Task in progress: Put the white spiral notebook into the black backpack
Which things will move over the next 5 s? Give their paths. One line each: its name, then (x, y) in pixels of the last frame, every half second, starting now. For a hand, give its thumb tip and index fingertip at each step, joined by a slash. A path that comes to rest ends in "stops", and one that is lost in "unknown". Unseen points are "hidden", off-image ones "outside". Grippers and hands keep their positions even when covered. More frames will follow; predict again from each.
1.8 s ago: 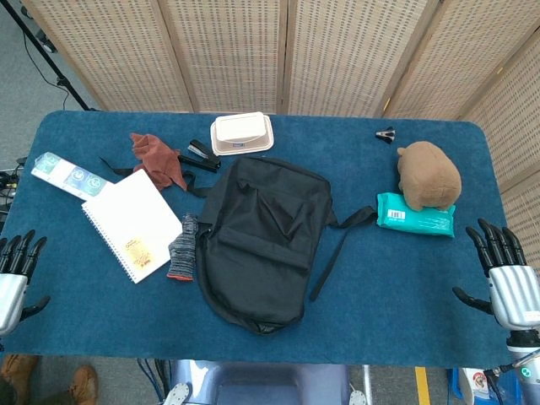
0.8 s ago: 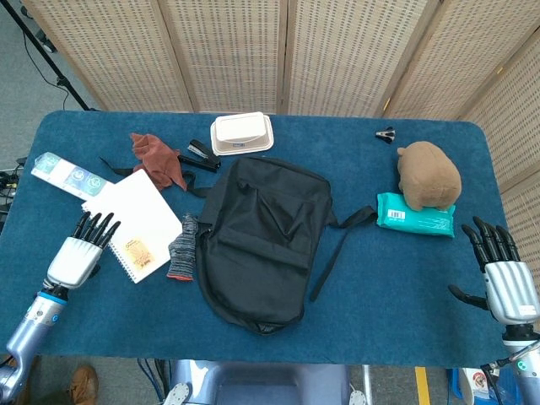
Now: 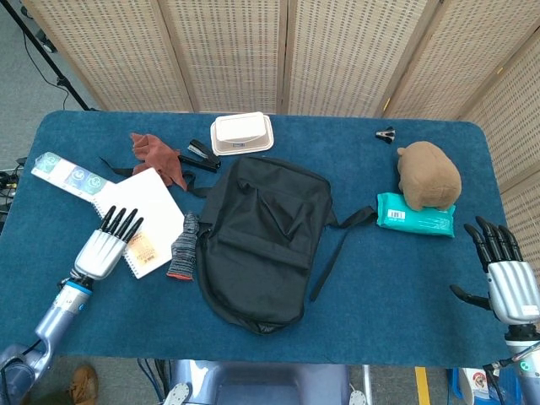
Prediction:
white spiral notebook: (143, 222) (145, 220) (143, 217) (135, 208) (126, 203) (120, 203) (114, 204) (111, 203) stops
grey knit glove with red cuff: (184, 248) (185, 248) (189, 244) (196, 239) stops
left robot hand: (128, 252)/(142, 219) (132, 246)/(143, 219) (128, 236)/(135, 220) (116, 219)/(123, 204) (107, 212)/(112, 196) (102, 213)/(107, 196) (98, 213)/(103, 197) (95, 212)/(99, 196) (92, 212)/(96, 195) stops
right robot hand: (451, 286)/(465, 225) (448, 289)/(461, 227) (428, 298)/(428, 239) (386, 309)/(367, 258) (342, 317)/(319, 275) (309, 322)/(286, 283) (283, 323)/(259, 287) (275, 322)/(247, 280) (267, 324)/(236, 283) (261, 317)/(237, 279) (265, 298)/(255, 277)

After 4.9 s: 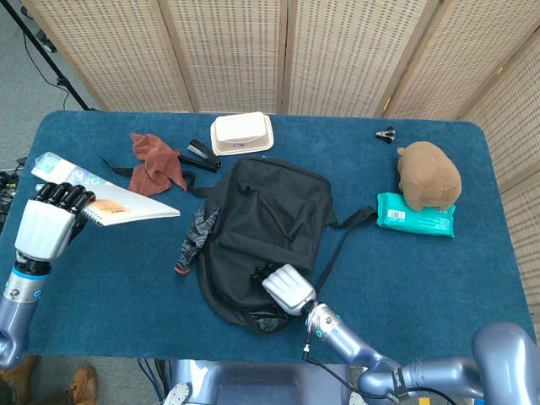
white spiral notebook: (105, 202) (113, 212) (151, 251) (197, 292) (238, 307) (256, 305) (260, 290) (260, 275) (259, 258) stops
left robot hand: (90, 212)/(94, 196) (93, 221)/(100, 204) (117, 261)/(130, 246) (164, 295)/(180, 287) (209, 309)/(225, 307) (231, 307)/(247, 309) (239, 295)/(252, 296) (241, 279)/(254, 276) (240, 266)/(253, 256) (239, 266)/(254, 250) (231, 266)/(254, 250)
right robot hand: (262, 301)/(251, 279) (276, 283)/(272, 270) (293, 259)/(287, 243) (303, 250)/(295, 234) (304, 250)/(297, 234) (305, 252)/(297, 235) (298, 258)/(288, 242) (296, 261)/(283, 245) (297, 260)/(284, 244) (300, 257)/(288, 241) (305, 251)/(294, 234)

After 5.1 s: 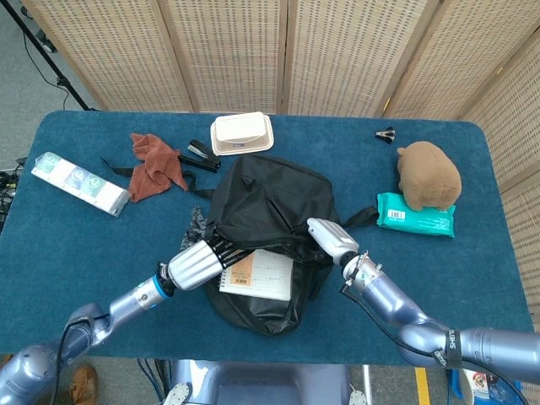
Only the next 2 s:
left robot hand: (229, 267)/(254, 251) (195, 266)/(215, 239) (130, 242)/(135, 203) (100, 228)/(95, 182) (95, 225)/(86, 179)
right robot hand: (306, 250)/(295, 232) (304, 256)/(293, 239) (290, 291)/(270, 261) (277, 320)/(243, 272) (272, 321)/(237, 270)

